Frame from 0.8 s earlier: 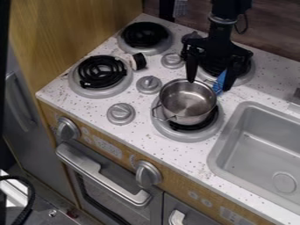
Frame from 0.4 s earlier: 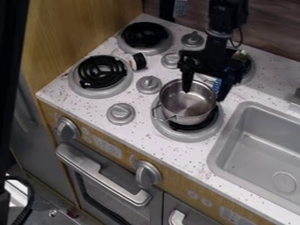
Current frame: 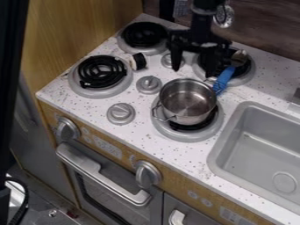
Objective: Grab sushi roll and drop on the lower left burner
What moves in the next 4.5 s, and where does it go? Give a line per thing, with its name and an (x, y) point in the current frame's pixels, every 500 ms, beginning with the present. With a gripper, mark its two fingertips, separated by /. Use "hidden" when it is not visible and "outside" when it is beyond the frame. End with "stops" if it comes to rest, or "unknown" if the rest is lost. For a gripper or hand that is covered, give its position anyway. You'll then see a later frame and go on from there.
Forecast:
sushi roll: (138, 62) (138, 62) (138, 62) (138, 62) (139, 62) (138, 62) (138, 63) (130, 44) (108, 47) (90, 55)
black robot gripper: (176, 71)/(209, 77) (153, 49)/(185, 55) (139, 48)/(167, 53) (132, 49)/(157, 54) (127, 55)/(151, 61) (126, 62)/(148, 66) (129, 65)/(147, 68) (122, 47)/(139, 49) (99, 50)/(119, 51) (88, 54)/(114, 55)

